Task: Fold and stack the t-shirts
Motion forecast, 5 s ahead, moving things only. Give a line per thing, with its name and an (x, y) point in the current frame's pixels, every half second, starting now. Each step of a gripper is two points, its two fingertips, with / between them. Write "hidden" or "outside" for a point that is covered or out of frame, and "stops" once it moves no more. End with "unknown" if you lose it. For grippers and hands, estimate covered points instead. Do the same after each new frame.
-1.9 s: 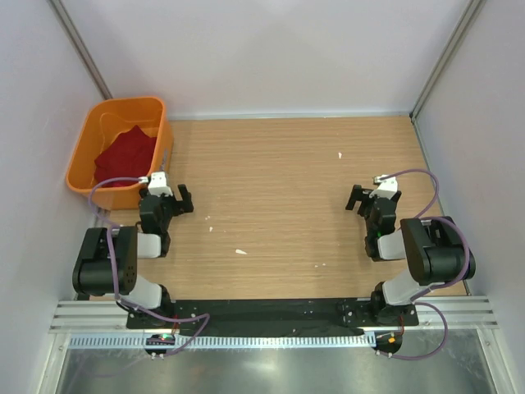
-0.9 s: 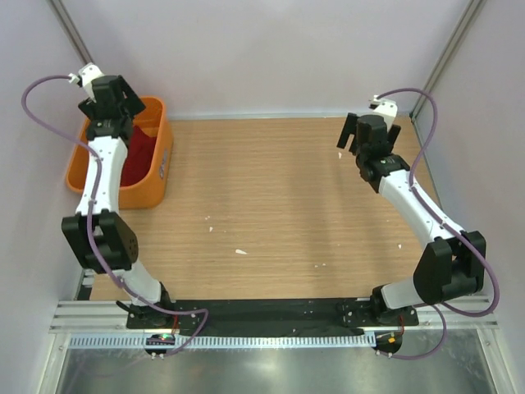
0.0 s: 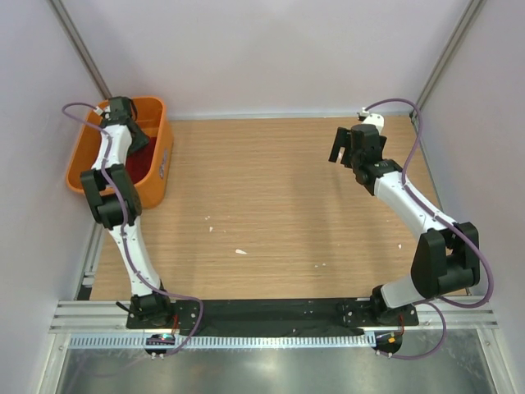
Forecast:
dark red t-shirt: (126, 158) (127, 151) (127, 104) (214, 165) (273, 252) (276, 253) (280, 245) (282, 230) stops
robot's left gripper: (131, 155)/(141, 148) (135, 149)/(135, 149) (113, 62)/(113, 61) (226, 164)/(246, 156) (236, 232)/(256, 229) (239, 252)/(262, 252) (237, 253)/(256, 252) (203, 251)/(225, 244) (182, 251)/(203, 240) (190, 249)/(207, 231) (200, 256)/(216, 240)
robot's right gripper: (336, 152)/(362, 157) (338, 152)/(363, 157) (336, 156)/(361, 160) (332, 170)/(358, 173) (316, 237)/(334, 239) (327, 263)/(341, 267) (338, 265)/(338, 265) (328, 175)/(344, 178) (333, 257)/(340, 260) (324, 264)/(333, 269) (328, 265)/(333, 267)

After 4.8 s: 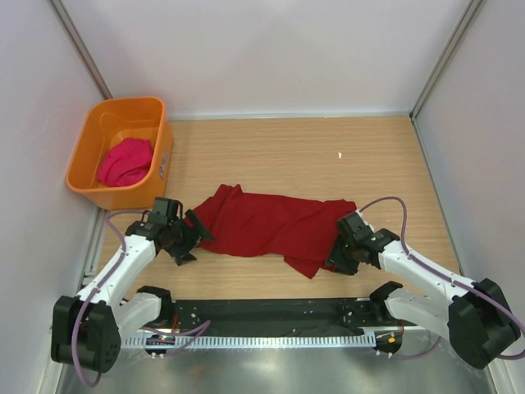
dark red t-shirt: (281, 228) (278, 225) (275, 224) (272, 229) (294, 220) (292, 213) stops
robot's left gripper: (196, 257)/(214, 239) (205, 244)/(207, 242) (179, 196)/(179, 196) (190, 179)/(190, 179) (220, 181)/(220, 181) (220, 162)/(230, 158) (213, 179)/(221, 176) (215, 185)/(223, 182) (212, 188)/(223, 184) (201, 197)/(205, 195) (203, 188)/(211, 181)
robot's right gripper: (325, 265)/(335, 270) (335, 262)/(335, 262) (359, 216)/(359, 216) (381, 179)/(381, 179) (370, 184)/(370, 184) (349, 167)/(357, 170) (349, 163)/(362, 169) (346, 167)/(354, 171) (351, 165)/(351, 165) stops

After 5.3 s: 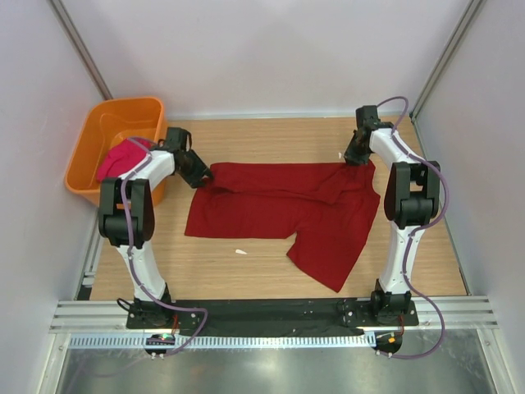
dark red t-shirt: (292, 211) (292, 211) (292, 211) (292, 211) (294, 210) (301, 212) (307, 214) (307, 214) (307, 214) (304, 214) (294, 197)
robot's left gripper: (205, 184)/(211, 178) (200, 188)/(206, 182) (202, 189)/(208, 183) (206, 187)/(207, 187) (202, 182)/(202, 182) (198, 194)/(198, 194) (193, 248)/(204, 240) (202, 241)/(211, 235) (209, 237)/(215, 233) (216, 224)/(216, 224) (186, 132)/(186, 132)
robot's right gripper: (348, 165)/(348, 165) (347, 167)/(347, 167) (348, 167)/(348, 167) (348, 167)/(348, 167) (365, 148)/(365, 148) (372, 149)/(372, 149) (369, 180)/(369, 180) (369, 181)/(369, 181) (368, 181)/(368, 181) (370, 181)/(370, 181) (402, 119)/(402, 119)

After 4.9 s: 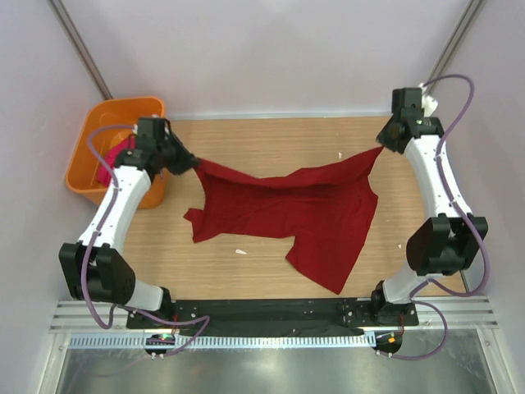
dark red t-shirt: (296, 212) (289, 153) (321, 159) (310, 198) (290, 234) (290, 211) (289, 204) (285, 209) (283, 212) stops
robot's left gripper: (199, 162)/(199, 162) (175, 78)/(175, 78) (147, 67)/(147, 67) (69, 80)/(69, 80) (201, 125)/(202, 125) (219, 144)/(219, 144) (217, 123)/(217, 123) (211, 127)/(212, 127) (213, 138)/(214, 137) (208, 151)/(209, 150) (206, 148)/(208, 147)
robot's right gripper: (386, 144)/(386, 144) (456, 64)/(456, 64) outside outside (423, 110)/(423, 110) (390, 124)/(390, 124) (388, 131)/(388, 131) (369, 159)/(369, 159) (377, 181)/(377, 181) (375, 195)/(375, 195) (375, 197)/(375, 197)

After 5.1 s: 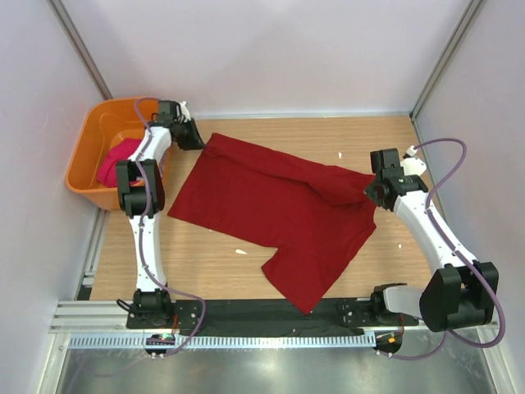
robot's left gripper: (202, 147)/(205, 146) (198, 152)/(207, 149) (208, 150)/(213, 148) (208, 152)/(214, 150) (205, 154)/(210, 152) (206, 149)/(206, 149) (203, 150)/(203, 150) (201, 152)/(202, 152) (205, 139)/(211, 136) (223, 145)/(228, 142) (224, 144)/(228, 140)
robot's right gripper: (376, 197)/(376, 197) (374, 198)/(374, 198) (374, 198)/(374, 198) (374, 199)/(374, 199) (374, 199)/(374, 199) (374, 199)/(374, 199) (375, 201)/(375, 201) (371, 218)/(371, 218) (373, 187)/(385, 196) (370, 178)/(381, 186) (381, 184)/(381, 184)

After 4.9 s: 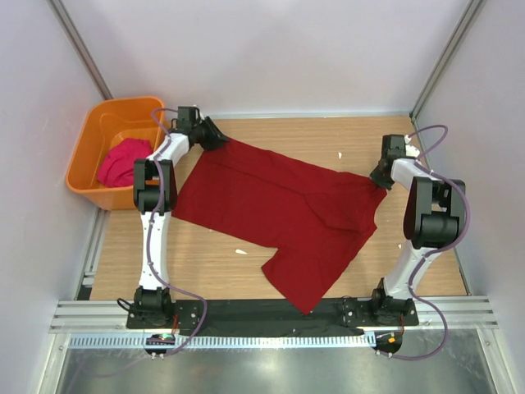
dark red t-shirt: (283, 214) (294, 204) (299, 198) (299, 198) (298, 198) (298, 199) (298, 199) (298, 199) (296, 201) (296, 197) (295, 184)
robot's left gripper: (224, 144)/(228, 140) (224, 143)/(229, 138) (212, 140)/(225, 132) (209, 204)/(225, 200) (192, 215)/(211, 208) (185, 228)/(200, 220) (189, 228)/(199, 222) (194, 223)/(194, 223) (190, 223)/(190, 223) (190, 221)/(190, 221) (197, 191)/(197, 191)
robot's right gripper: (379, 184)/(379, 184) (379, 159)/(380, 160) (377, 161)/(392, 169) (352, 210)/(368, 216) (350, 216)/(370, 225) (353, 263)/(363, 271) (356, 261)/(365, 269) (355, 260)/(361, 266) (360, 255)/(360, 255) (367, 233)/(367, 233) (372, 180)/(372, 180)

